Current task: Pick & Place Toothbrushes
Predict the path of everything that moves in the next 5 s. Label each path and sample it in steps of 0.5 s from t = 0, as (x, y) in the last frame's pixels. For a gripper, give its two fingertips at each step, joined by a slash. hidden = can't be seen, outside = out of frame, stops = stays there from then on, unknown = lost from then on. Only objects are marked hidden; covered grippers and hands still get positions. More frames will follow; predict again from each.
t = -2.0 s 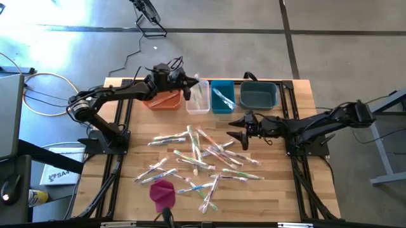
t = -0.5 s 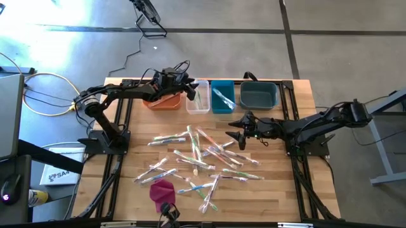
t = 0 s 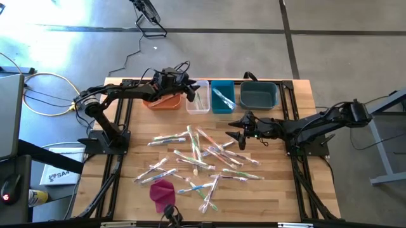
robot's left gripper: (197, 83)/(200, 87) (199, 99)/(199, 100) (192, 108)/(192, 108) (187, 118)/(187, 118) (187, 119)/(187, 119) (187, 115)/(187, 115) (187, 120)/(187, 120) (181, 132)/(181, 132) (169, 139)/(169, 139) (169, 140)/(169, 140) (167, 139)/(168, 144)

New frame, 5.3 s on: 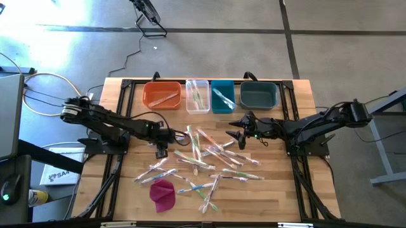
wrapped blue toothbrush: (167, 142) (167, 142) (168, 142) (172, 140) (183, 131) (195, 126) (206, 123) stops
robot's left gripper: (166, 140)/(167, 145) (166, 141)/(167, 145) (167, 144)/(167, 145) (173, 142)/(173, 142) (186, 130)/(186, 131) (198, 120)/(198, 120) (212, 122)/(211, 122) stops
robot's right gripper: (226, 131)/(229, 124) (226, 131)/(229, 124) (226, 131)/(229, 124) (226, 131)/(229, 124) (226, 131)/(229, 124) (225, 131)/(228, 123) (225, 128)/(227, 120) (220, 128)/(222, 119) (214, 123)/(216, 114) (212, 120)/(213, 117) (212, 119)/(213, 118)

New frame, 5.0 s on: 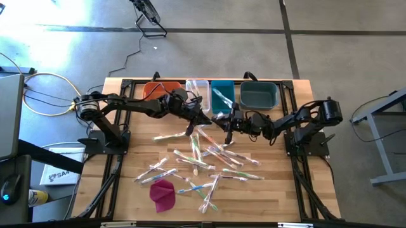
wrapped blue toothbrush: (207, 123) (207, 123) (207, 123) (207, 123) (211, 118) (220, 103) (226, 93) (225, 93) (225, 95) (223, 95) (221, 94)
robot's left gripper: (212, 123)/(212, 123) (212, 119)/(212, 124) (213, 115)/(212, 123) (212, 115)/(211, 122) (201, 111)/(200, 118) (190, 114)/(189, 121) stops
robot's right gripper: (212, 119)/(213, 118) (212, 119)/(212, 119) (212, 119)/(212, 119) (212, 119)/(213, 119) (213, 116)/(213, 116) (222, 98)/(222, 98) (225, 87)/(226, 87) (225, 87)/(225, 87) (224, 90)/(225, 90) (221, 90)/(223, 89) (224, 85)/(230, 83)

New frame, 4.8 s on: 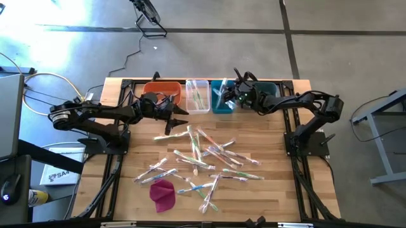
robot's left gripper: (189, 114)/(188, 122) (189, 114)/(188, 122) (189, 114)/(189, 122) (189, 115)/(189, 122) (189, 114)/(189, 122) (188, 109)/(189, 115) (189, 112)/(189, 116) (189, 115)/(189, 117) (186, 117)/(186, 119) (179, 121)/(179, 123) (169, 128)/(170, 130)
robot's right gripper: (224, 86)/(229, 84) (218, 91)/(222, 88) (215, 104)/(216, 102) (215, 104)/(215, 104) (215, 104)/(215, 104) (216, 112)/(216, 112) (223, 117)/(223, 117) (223, 123)/(223, 123) stops

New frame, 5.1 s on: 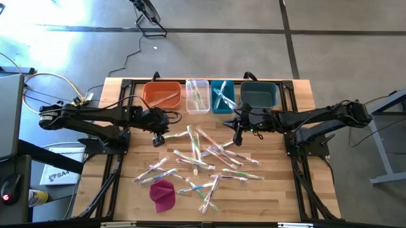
wrapped pale green toothbrush: (172, 136) (172, 136) (172, 136) (172, 136) (172, 136) (172, 135) (172, 134) (169, 133) (169, 124) (175, 115) (180, 104)
robot's left gripper: (168, 129)/(169, 131) (164, 130)/(165, 136) (163, 132)/(164, 139) (162, 134)/(164, 141) (162, 136)/(163, 141) (161, 139)/(162, 140) (161, 140)/(161, 141) (159, 137)/(159, 138) (162, 128)/(162, 129) (175, 116)/(175, 117) (177, 105)/(178, 106)

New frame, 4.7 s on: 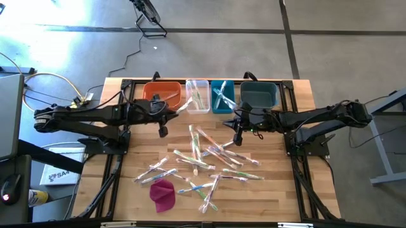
wrapped pale green toothbrush: (178, 111) (181, 99) (190, 89) (193, 87) (194, 88) (195, 89) (195, 89) (195, 89) (195, 89) (197, 92) (198, 95)
robot's left gripper: (178, 112)/(178, 113) (181, 102)/(181, 103) (189, 95)/(190, 96) (193, 93)/(193, 94) (193, 94)/(194, 95) stops

